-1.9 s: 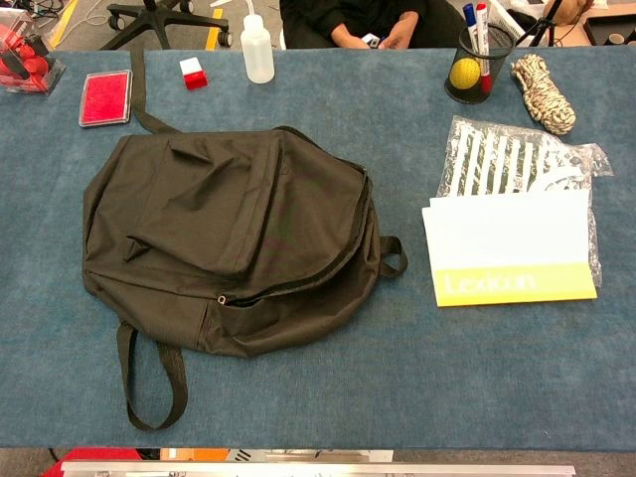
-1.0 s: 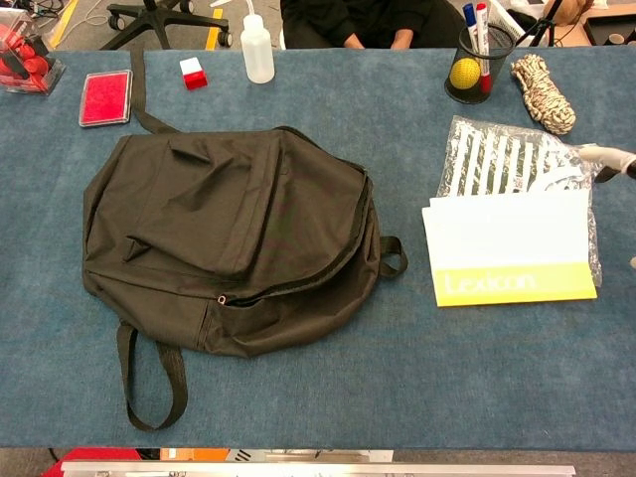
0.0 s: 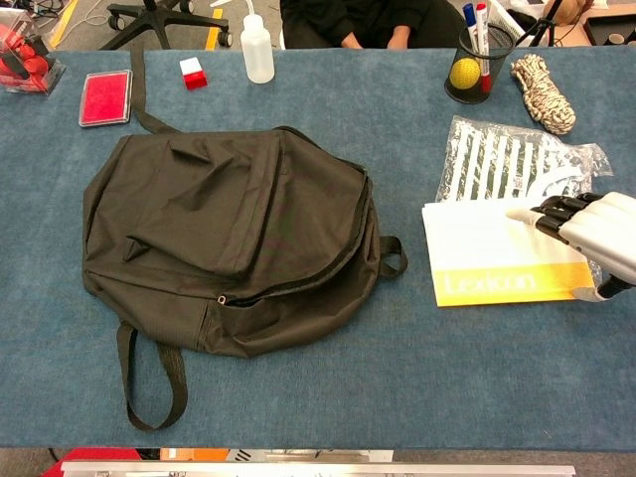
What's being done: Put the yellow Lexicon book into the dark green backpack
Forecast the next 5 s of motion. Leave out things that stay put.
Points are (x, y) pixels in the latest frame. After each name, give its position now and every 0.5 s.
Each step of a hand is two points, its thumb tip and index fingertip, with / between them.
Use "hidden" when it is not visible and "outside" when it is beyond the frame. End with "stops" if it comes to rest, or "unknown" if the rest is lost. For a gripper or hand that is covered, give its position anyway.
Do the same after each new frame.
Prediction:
yellow and white Lexicon book: (509, 251) (509, 258) (509, 262) (506, 258) (506, 258) (507, 253) (475, 232) (451, 212) (440, 207) (440, 190) (504, 144)
right robot hand: (573, 293)/(507, 214) (578, 307)/(509, 231) (583, 317)/(512, 242) (583, 312)/(511, 237) (580, 326)/(505, 252) (568, 305)/(500, 231) (545, 258)/(491, 201) (517, 218)/(478, 176) (498, 205)/(483, 192) (498, 174)/(490, 166) (567, 102)/(553, 91)

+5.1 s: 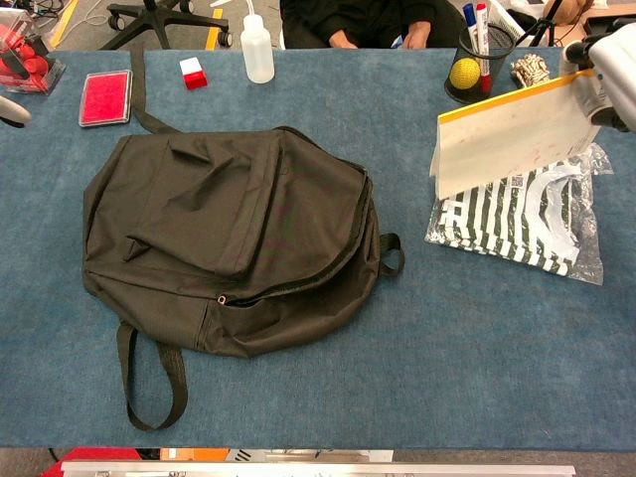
yellow and white Lexicon book: (517, 135) (556, 90) (575, 77) (581, 79) (586, 80) (589, 80) (588, 78) (580, 73) (547, 70) (492, 72) (432, 95)
dark green backpack: (233, 240) (233, 240) (233, 240) (233, 240) (233, 240) (233, 240) (233, 240) (233, 231) (230, 203) stops
left robot hand: (0, 189)/(29, 118) (110, 231)/(167, 170) (201, 273)/(269, 223) (249, 289)/(326, 222) (293, 303)/(369, 236) (311, 286)/(375, 214) (308, 273)/(362, 198) (283, 225)/(304, 196) (235, 161)/(240, 134) (232, 167)/(237, 137) (233, 156)/(235, 124)
right robot hand: (581, 87)/(565, 76) (634, 48)/(621, 28) outside outside outside outside outside outside outside (583, 40)/(571, 24) (514, 96)/(507, 83)

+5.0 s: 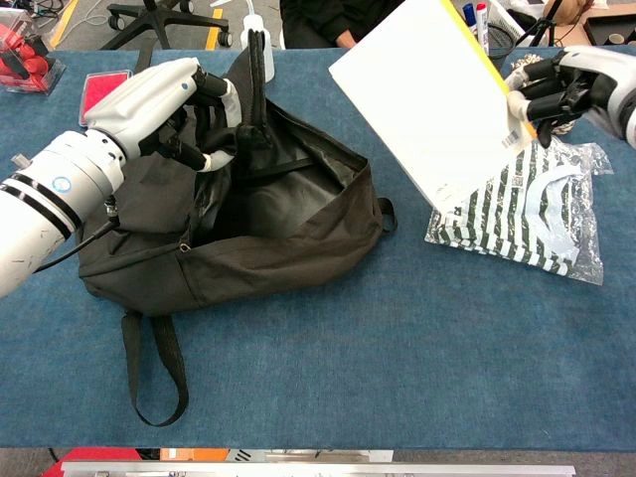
yellow and white Lexicon book: (432, 95) (388, 129) (359, 153) (336, 147) (319, 143) (310, 168) (313, 179) (288, 189) (262, 197) (245, 199) (243, 202)
dark green backpack: (226, 201) (227, 202) (228, 206) (229, 209) (229, 210) (226, 211) (225, 213) (225, 214) stops
right robot hand: (514, 96)/(507, 83) (460, 133)/(457, 123) (423, 159)/(422, 149) (394, 153)/(394, 147) (376, 148)/(378, 144) (366, 172)/(370, 165) (373, 181)/(377, 172) (343, 183)/(348, 173) (314, 189)/(318, 177) (303, 189)/(302, 174) (329, 163)/(325, 140)

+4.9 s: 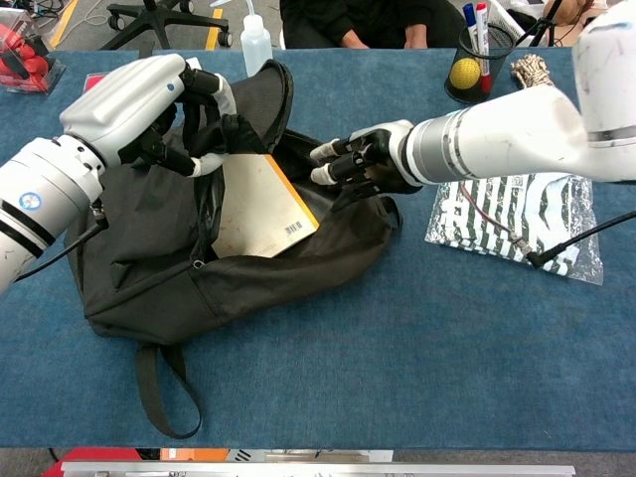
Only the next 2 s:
dark green backpack: (225, 217) (226, 227) (226, 240) stops
left robot hand: (225, 158)/(230, 116) (232, 173)/(257, 122) (232, 179)/(271, 76) (193, 151)/(220, 46) (134, 124)/(142, 22)
right robot hand: (313, 176)/(311, 155) (409, 109)/(397, 81) (558, 45)/(536, 21) (618, 42)/(598, 11) outside

